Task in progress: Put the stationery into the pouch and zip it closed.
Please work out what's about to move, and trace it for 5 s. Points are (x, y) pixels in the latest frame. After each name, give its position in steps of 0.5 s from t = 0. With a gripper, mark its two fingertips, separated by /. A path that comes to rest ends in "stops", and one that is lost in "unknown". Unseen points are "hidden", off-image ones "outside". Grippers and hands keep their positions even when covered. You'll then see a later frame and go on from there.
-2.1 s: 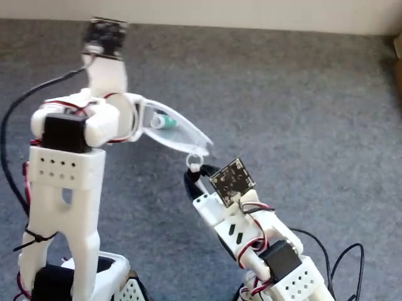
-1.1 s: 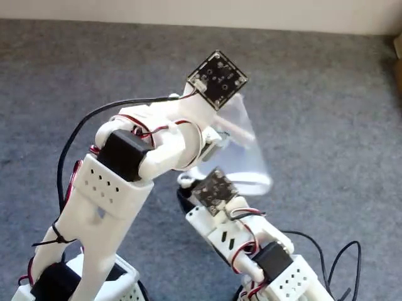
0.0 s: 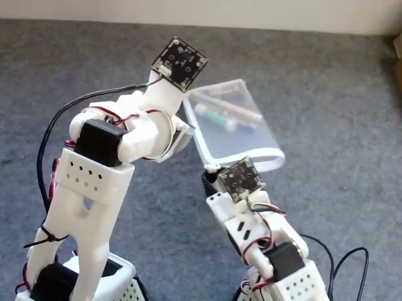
translucent zipper pouch: (232, 125) (238, 123) (253, 119) (256, 126) (254, 133) (252, 140) (250, 147) (250, 149) (248, 149) (243, 141) (243, 142)
green and white glue stick: (215, 118) (220, 117) (230, 118) (227, 129) (226, 136) (225, 142) (223, 148) stops
left gripper: (162, 119)/(188, 135) (168, 124)/(192, 143) (188, 136)/(211, 159) (193, 146)/(217, 169) (202, 147)/(224, 170) (211, 149)/(230, 170) (219, 152)/(235, 171) (225, 159)/(235, 172) (230, 164)/(235, 172) (231, 164)/(235, 169) (232, 163)/(235, 167)
right gripper: (205, 172)/(217, 169) (222, 164)/(237, 162) (239, 155)/(254, 155) (241, 160)/(256, 160) (236, 168)/(252, 167) (232, 176)/(247, 173) (228, 183)/(244, 180) (228, 190)/(243, 184) (229, 193)/(244, 186) (238, 180)/(253, 176) (249, 159)/(263, 158)

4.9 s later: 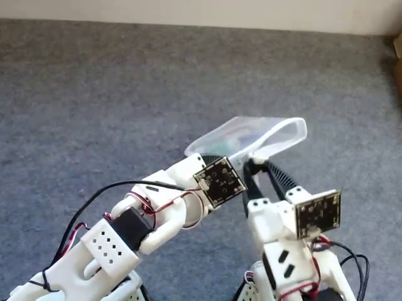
translucent zipper pouch: (243, 143) (242, 139) (242, 139) (242, 139) (243, 141) (242, 140) (241, 140) (241, 139) (241, 137) stops
left gripper: (232, 164)/(236, 168) (228, 158)/(231, 162) (227, 157)/(231, 161) (228, 158)/(231, 162) (223, 154)/(232, 165) (222, 149)/(235, 164) (225, 149)/(241, 164) (229, 152)/(239, 161) (230, 151)/(234, 156) (228, 148)/(232, 152) (228, 148)/(232, 152)
right gripper: (247, 162)/(262, 161) (253, 146)/(267, 144) (265, 139)/(278, 137) (278, 136)/(291, 136) (267, 137)/(280, 137) (261, 138)/(275, 137) (259, 139)/(273, 138) (258, 139)/(272, 138) (261, 136)/(276, 135) (268, 131)/(282, 130) (280, 127)/(294, 127)

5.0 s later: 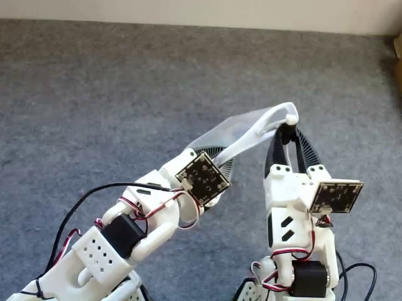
translucent zipper pouch: (241, 134) (245, 136) (249, 137) (237, 132) (224, 127) (223, 126) (210, 120) (179, 109) (145, 97) (127, 97) (134, 117)
green and white glue stick: (220, 145) (224, 146) hidden hidden hidden hidden (200, 139) hidden hidden hidden hidden
left gripper: (228, 148)/(232, 152) (231, 149)/(236, 154) (227, 146)/(232, 150) (210, 140)/(218, 145) (198, 136)/(207, 141) (197, 134)/(206, 139) (186, 127)/(194, 132) (158, 115)/(166, 119) (127, 103)/(134, 106) (119, 100)/(125, 104) (146, 113)/(152, 117)
right gripper: (280, 127)/(294, 127) (298, 124)/(312, 124) (311, 122)/(325, 123) (329, 124)/(338, 125) (338, 125)/(343, 127) (302, 125)/(313, 125) (260, 133)/(273, 131) (249, 137)/(262, 134) (246, 138)/(259, 135) (241, 140)/(254, 136) (234, 142)/(247, 137)

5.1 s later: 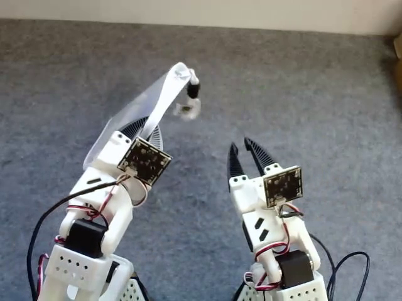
translucent zipper pouch: (136, 120) (146, 117) (149, 120) (168, 154) (173, 162) stops
left gripper: (151, 116)/(157, 120) (156, 118)/(178, 127) (151, 121)/(175, 130) (134, 128)/(159, 134) (119, 133)/(143, 136) (110, 143)/(122, 143) (99, 160)/(105, 160) (94, 169)/(100, 169) stops
right gripper: (233, 142)/(246, 137) (232, 144)/(244, 139) (232, 144)/(244, 139) (232, 144)/(244, 139) (232, 144)/(244, 139) (232, 144)/(244, 139) (232, 144)/(244, 139) (256, 139)/(270, 136) (263, 165)/(277, 164) (255, 179)/(267, 179) (247, 196)/(259, 195)

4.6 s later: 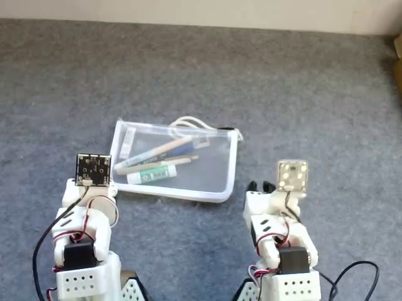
left gripper: (95, 169)/(100, 169) (96, 172)/(102, 172) (100, 181)/(106, 182) (106, 196)/(112, 197) (111, 208)/(116, 209) stops
right gripper: (253, 181)/(265, 181) (246, 199)/(258, 199) (243, 207)/(255, 206) stops

